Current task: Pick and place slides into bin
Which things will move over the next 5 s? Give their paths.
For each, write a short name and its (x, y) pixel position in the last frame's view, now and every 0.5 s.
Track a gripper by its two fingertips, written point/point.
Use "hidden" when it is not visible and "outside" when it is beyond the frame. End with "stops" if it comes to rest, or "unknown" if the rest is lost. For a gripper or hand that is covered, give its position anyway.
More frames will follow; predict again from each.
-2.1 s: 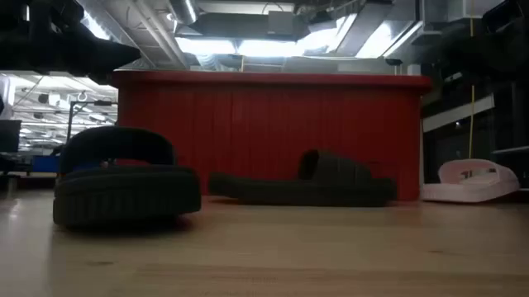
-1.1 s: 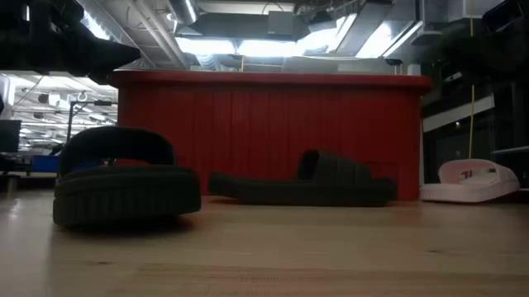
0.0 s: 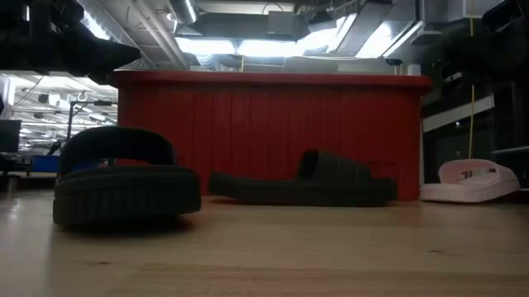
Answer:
robot's left gripper: (141, 54)/(140, 53) (141, 54)/(140, 53) (141, 54)/(140, 53) (141, 54)/(140, 53) (140, 42)/(140, 42) (129, 25)/(129, 25) (155, 2)/(154, 1) outside outside stops
robot's right gripper: (451, 33)/(445, 38) (451, 33)/(445, 38) (451, 33)/(444, 37) (451, 33)/(444, 37) (451, 33)/(445, 37) (443, 33)/(437, 38) outside outside outside outside outside

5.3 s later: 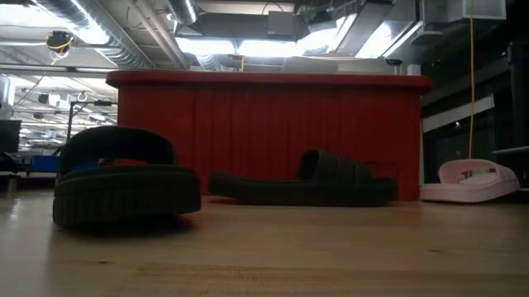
black slide sandal: (126, 178) (126, 178) (126, 178) (126, 178) (126, 178) (126, 178) (126, 178) (126, 178) (126, 178) (114, 178) (86, 177)
robot's left gripper: outside outside outside outside outside outside (97, 58)/(92, 52) (101, 98)/(98, 97) (105, 135)/(105, 138) (117, 140)/(117, 144) (111, 139)/(111, 140)

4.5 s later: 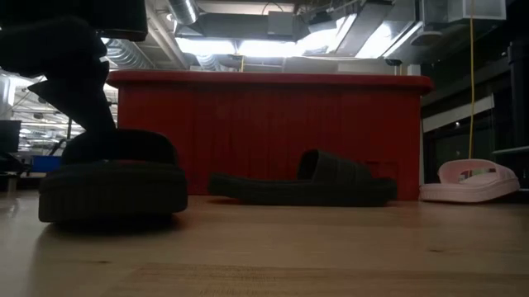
black slide sandal: (114, 178) (86, 177) (145, 120) (203, 62) (262, 4) (251, 3) (231, 21) (212, 30) (208, 53) hidden hidden
robot's left gripper: (117, 140)/(117, 144) (111, 139)/(111, 140) (140, 65)/(140, 65) outside outside outside outside (212, 11)/(212, 11) (213, 42)/(213, 43) (214, 64)/(215, 64) (214, 104)/(214, 104)

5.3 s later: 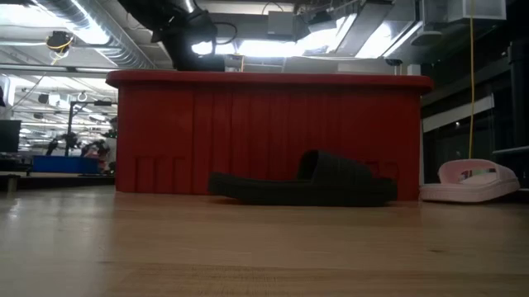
robot's left gripper: (210, 109)/(210, 109) (208, 122)/(208, 122) (201, 133)/(201, 133) (200, 134)/(200, 134) (201, 135)/(201, 135) (201, 140)/(201, 140) (201, 140)/(200, 141) (199, 139)/(199, 142) (198, 142)/(199, 144) (221, 86)/(222, 88) (218, 19)/(218, 19)

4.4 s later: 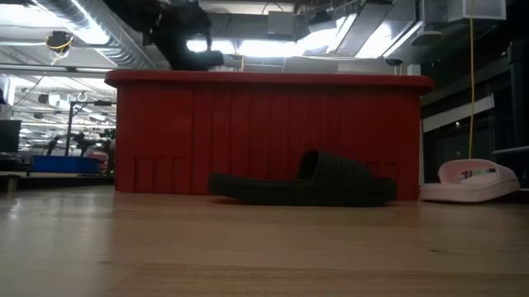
robot's left gripper: (217, 100)/(218, 102) (222, 28)/(222, 28) outside outside outside outside outside outside outside outside outside
robot's right gripper: outside outside outside outside outside outside (373, 14)/(373, 14) (399, 52)/(399, 52) (398, 84)/(398, 84) (383, 93)/(383, 96) (381, 88)/(384, 104)

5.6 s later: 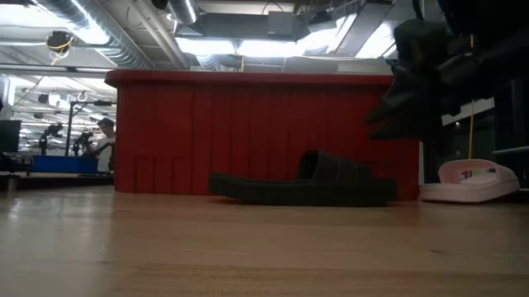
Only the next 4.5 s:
black slide sandal: (304, 183) (304, 183) (304, 183) (304, 183) (303, 183) (301, 179) (293, 164) (272, 127) (227, 65) (203, 28)
robot's right gripper: (362, 113)/(368, 128) (361, 128)/(367, 142) (366, 135)/(377, 158) (363, 139)/(374, 161) (348, 143)/(359, 167) (340, 154)/(349, 174) (338, 147)/(339, 149) (337, 91)/(337, 94) (297, 12)/(296, 15) outside

